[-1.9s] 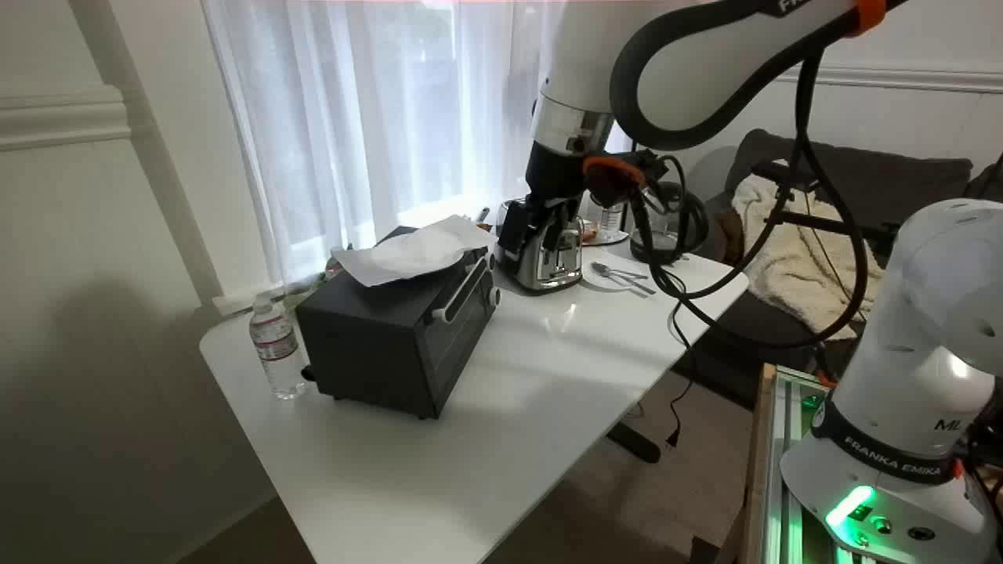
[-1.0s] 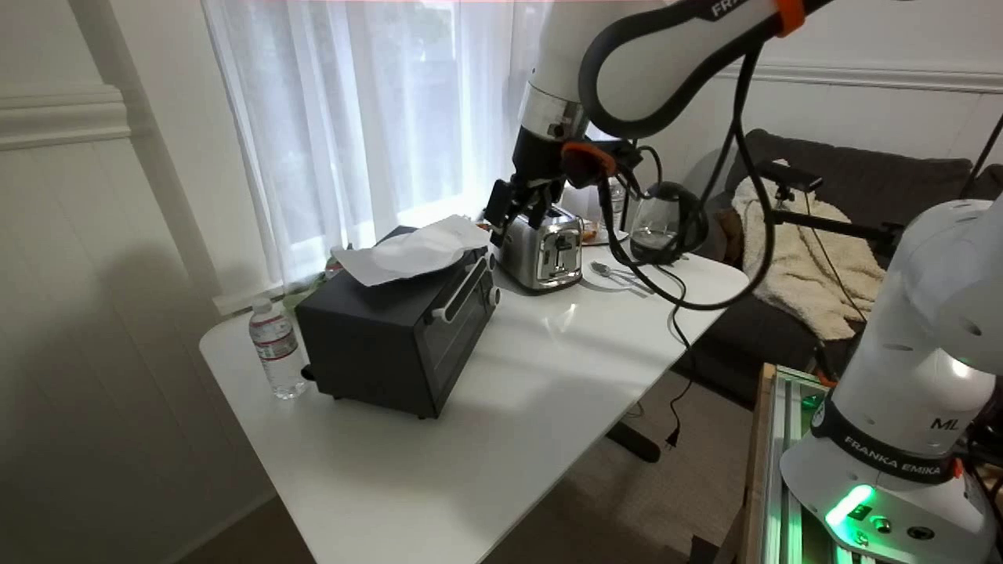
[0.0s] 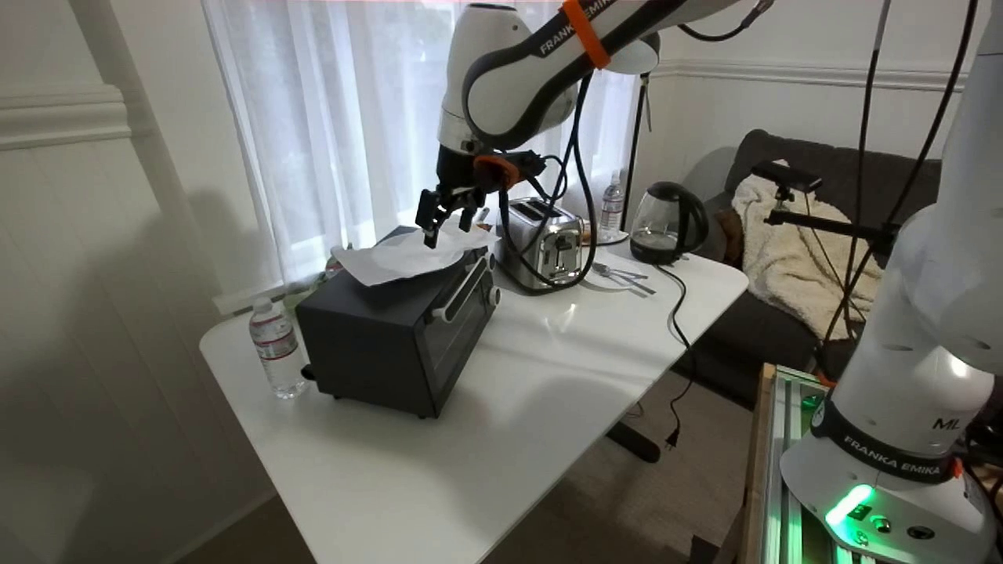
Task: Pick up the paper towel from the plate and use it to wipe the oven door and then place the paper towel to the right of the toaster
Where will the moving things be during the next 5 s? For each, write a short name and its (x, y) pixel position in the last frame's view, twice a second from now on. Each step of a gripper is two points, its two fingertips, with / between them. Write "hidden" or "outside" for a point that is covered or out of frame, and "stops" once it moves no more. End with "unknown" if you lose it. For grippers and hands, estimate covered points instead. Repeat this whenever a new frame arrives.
white paper towel: (415, 252) (415, 252) (415, 252) (414, 252) (412, 250) (414, 248) (462, 248) (509, 248) (542, 266) (540, 277) (536, 274)
gripper: (463, 230)/(431, 245) (447, 241)/(415, 257) (439, 246)/(408, 262) (432, 253)/(407, 265) (420, 256)/(414, 259) (416, 252)/(415, 253) (435, 229)/(434, 229) (496, 233)/(496, 233) (531, 265)/(530, 265) (526, 275)/(526, 275) (523, 270)/(523, 269)

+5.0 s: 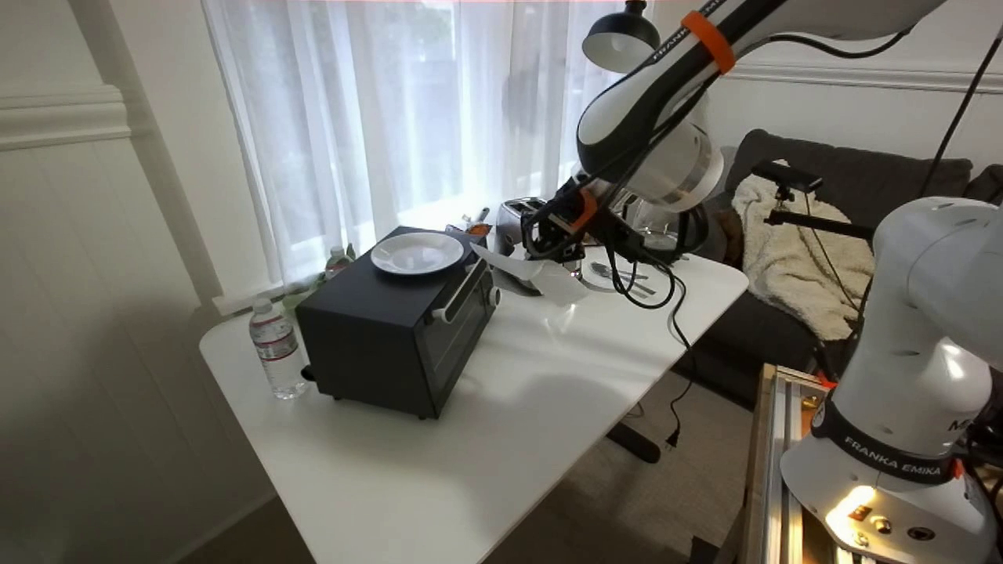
white paper towel: (536, 274) (543, 287) (523, 305) (503, 321) (488, 333) (476, 349) (464, 367) (476, 338) (487, 310) stops
gripper: (523, 270)/(523, 269) (532, 285)/(531, 285) (514, 301)/(514, 301) (483, 315)/(483, 314) (476, 324)/(475, 323) (457, 358)/(457, 357) (449, 372)/(448, 372) (462, 353)/(461, 353) (476, 298)/(476, 298) (497, 282)/(496, 281) (479, 299)/(478, 298)

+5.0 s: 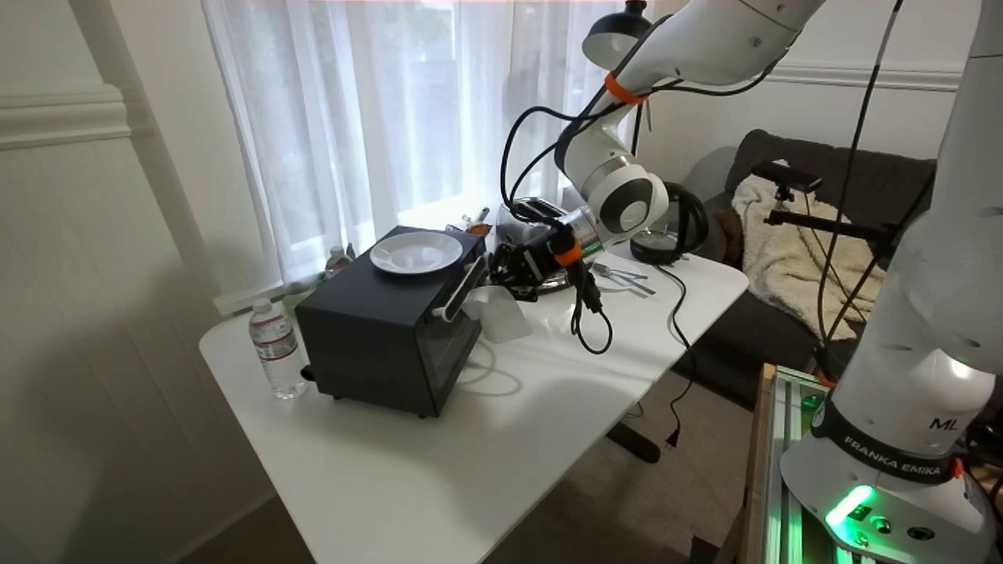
white paper towel: (492, 310) (472, 348) (484, 338) (498, 324) (515, 318) (565, 339) (603, 324) (621, 289) (618, 255) (615, 250) (617, 260)
gripper: (479, 299)/(478, 298) (452, 341)/(451, 341) (459, 342)/(459, 342) (485, 309)/(484, 309) (506, 307)/(505, 306) (561, 335)/(560, 335) (605, 323)/(604, 323) (636, 280)/(636, 279) (627, 241)/(627, 241) (621, 235)/(620, 235) (617, 251)/(617, 251)

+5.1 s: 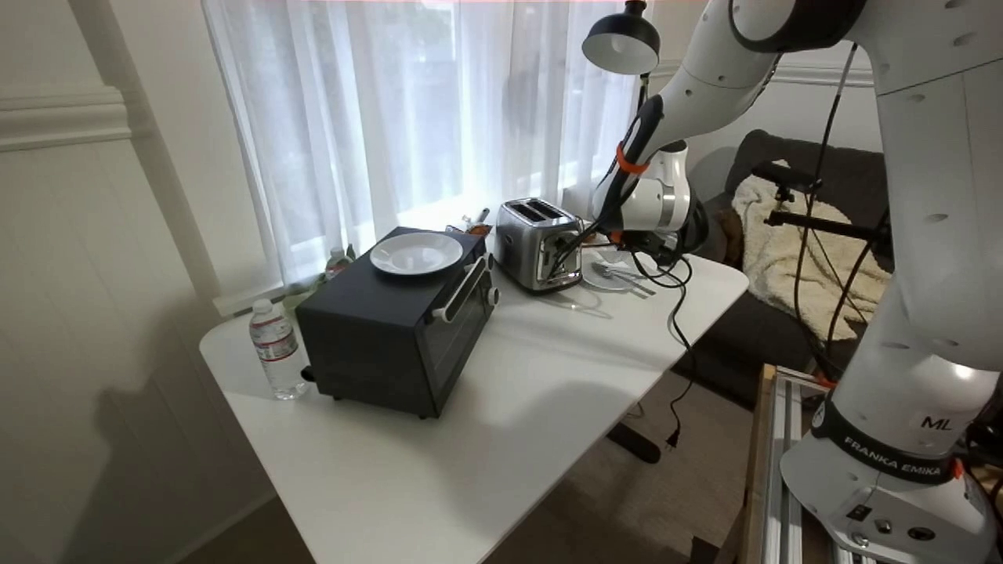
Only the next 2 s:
gripper: (620, 254)/(617, 253) (630, 258)/(611, 249) (633, 261)/(600, 248) (640, 246)/(603, 241) (636, 179)/(600, 182)

